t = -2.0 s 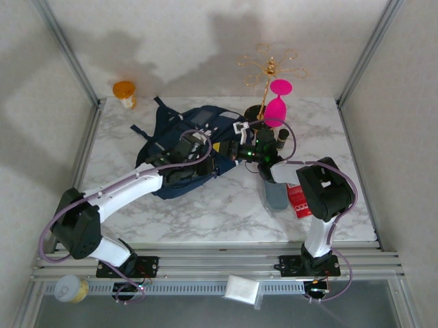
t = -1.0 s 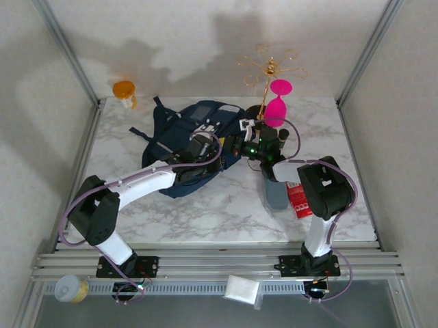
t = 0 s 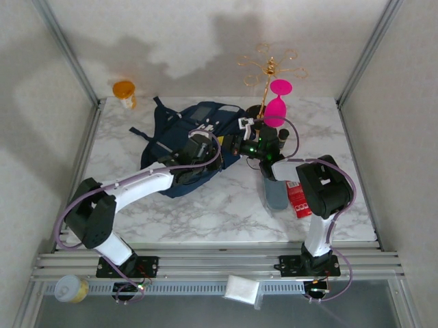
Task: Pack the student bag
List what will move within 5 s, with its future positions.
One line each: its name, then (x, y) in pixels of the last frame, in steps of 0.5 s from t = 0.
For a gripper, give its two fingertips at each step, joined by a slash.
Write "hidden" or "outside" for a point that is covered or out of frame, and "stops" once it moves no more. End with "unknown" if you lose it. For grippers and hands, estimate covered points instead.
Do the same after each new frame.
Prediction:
robot's left gripper: (213, 157)/(218, 156) (214, 154)/(215, 153) (203, 169)/(203, 169) (203, 171)/(203, 171) (202, 172)/(202, 172) (195, 171)/(195, 171) (189, 175)/(189, 175) (197, 168)/(203, 168) (213, 170)/(222, 168) (217, 169)/(226, 166) (225, 158)/(230, 157)
robot's right gripper: (218, 139)/(218, 140) (218, 139)/(218, 139) (219, 133)/(220, 133) (221, 136)/(231, 142) (202, 152)/(208, 157) (200, 158)/(204, 161) (210, 154)/(210, 155) (223, 148)/(223, 148) (222, 147)/(222, 147) stops

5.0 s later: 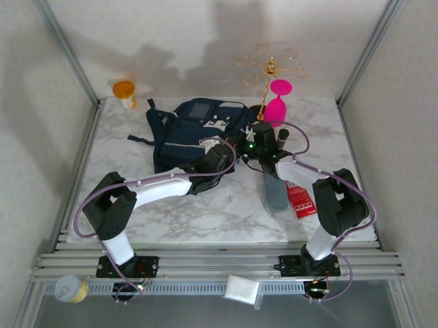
navy blue backpack: (199, 140) (199, 140) (199, 140) (198, 141) (198, 142) (198, 142) (198, 142) (195, 142) (192, 142) stops
robot's left gripper: (225, 158)/(230, 157) (222, 160)/(227, 158) (221, 156)/(221, 156) (211, 167)/(211, 167) (206, 161)/(206, 161) (195, 163)/(198, 162) (193, 166)/(197, 164) (190, 167)/(195, 164) (187, 168)/(194, 164) (194, 164)/(204, 157) (197, 169)/(204, 163)
robot's right gripper: (223, 144)/(224, 145) (221, 144)/(222, 144) (222, 143)/(222, 143) (230, 144)/(230, 144) (223, 149)/(231, 154) (218, 148)/(228, 153) (211, 151)/(223, 157) (207, 148)/(211, 151) (204, 149)/(205, 150) (202, 147)/(202, 147) (201, 145)/(202, 145)

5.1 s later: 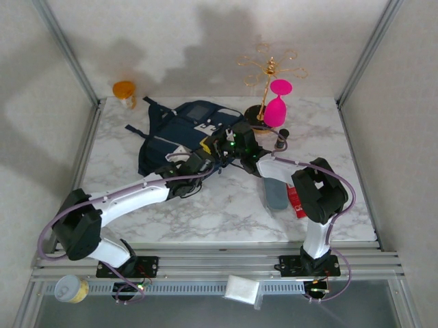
navy blue backpack: (190, 142) (189, 142) (189, 143) (189, 144) (190, 144) (195, 145) (198, 144) (201, 148) (201, 148) (201, 148) (202, 151)
robot's left gripper: (197, 170)/(204, 163) (198, 165)/(204, 159) (197, 160)/(198, 159) (199, 162)/(199, 162) (197, 165)/(198, 165) (193, 171)/(194, 171) (196, 172)/(197, 172) (186, 173)/(186, 173) (189, 174)/(189, 174) (171, 170)/(171, 170) (173, 173)/(173, 173)
robot's right gripper: (201, 144)/(201, 144) (200, 145)/(200, 145) (200, 145)/(200, 145) (203, 145)/(203, 145) (204, 146)/(204, 146) (214, 143)/(214, 144) (194, 151)/(198, 157) (209, 152)/(211, 154) (209, 152)/(218, 160) (188, 151)/(190, 152) (217, 154)/(219, 155)

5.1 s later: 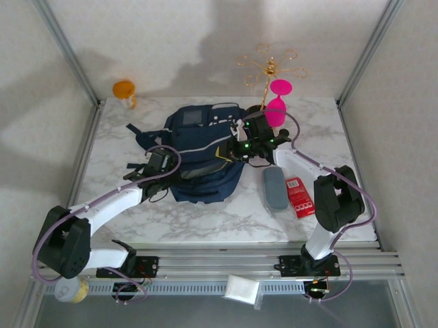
navy blue backpack: (203, 151) (204, 152) (205, 152) (205, 152) (210, 154) (211, 154) (210, 154) (209, 152) (205, 146) (200, 142) (201, 143)
grey-blue pencil case: (275, 189) (275, 189) (273, 187) (270, 185) (265, 183) (266, 181) (267, 179) (267, 177) (268, 174) (256, 165) (240, 156)
robot's left gripper: (173, 173)/(173, 173) (161, 173)/(166, 171) (154, 175)/(169, 170) (157, 170)/(173, 162) (177, 178)/(190, 171) (193, 164)/(208, 167) (224, 165)/(237, 176) (226, 158)/(237, 168) (226, 156)/(232, 164) (223, 131)/(223, 131) (222, 119)/(222, 119)
robot's right gripper: (218, 155)/(220, 155) (230, 153)/(243, 158) (280, 178)/(300, 192) (264, 185)/(281, 196) (259, 187)/(273, 195) (262, 187)/(267, 190) (270, 183)/(271, 184) (270, 184)/(271, 185) (270, 182)/(271, 183) (268, 172)/(269, 173) (233, 152)/(234, 153)

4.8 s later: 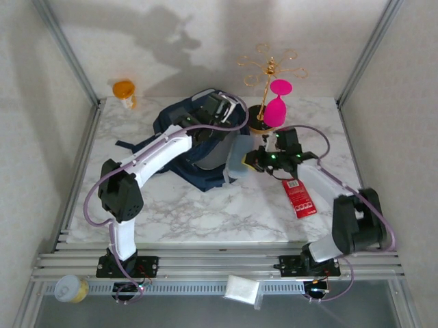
robot's left gripper: (221, 122)/(221, 122) (222, 117)/(222, 117) (221, 114)/(221, 114) (202, 138)/(211, 135) (175, 160)/(184, 152) (175, 158)/(183, 149) (172, 160)/(181, 151) (172, 160)/(181, 151) (169, 162)/(175, 153) (178, 158)/(180, 152) (183, 163)/(184, 155)
robot's right gripper: (243, 162)/(244, 163) (206, 131)/(211, 136) (221, 150)/(230, 155) (212, 170)/(217, 169) (208, 168)/(220, 166) (222, 159)/(236, 165) (215, 150)/(228, 155) (215, 148)/(222, 151) (213, 139)/(213, 139) (215, 137)/(216, 137) (218, 137)/(218, 138)

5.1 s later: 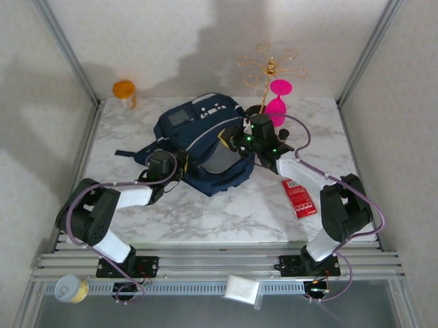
robot's left gripper: (186, 161)/(187, 155) (192, 154)/(192, 153) (193, 151)/(193, 151) (194, 151)/(194, 150) (193, 150)/(193, 150) (192, 150)/(192, 150) (181, 149)/(181, 149) (177, 148)/(177, 148) (177, 148)/(177, 148) (177, 148)/(177, 148) (167, 146)/(168, 144)
robot's right gripper: (219, 137)/(220, 137) (225, 137)/(227, 141) (212, 169)/(223, 171) (207, 169)/(213, 168) (206, 169)/(212, 167) (206, 167)/(208, 166) (215, 171)/(215, 171) (208, 177)/(211, 176) (193, 171)/(203, 171) (203, 171)/(203, 171) (204, 168)/(204, 168)

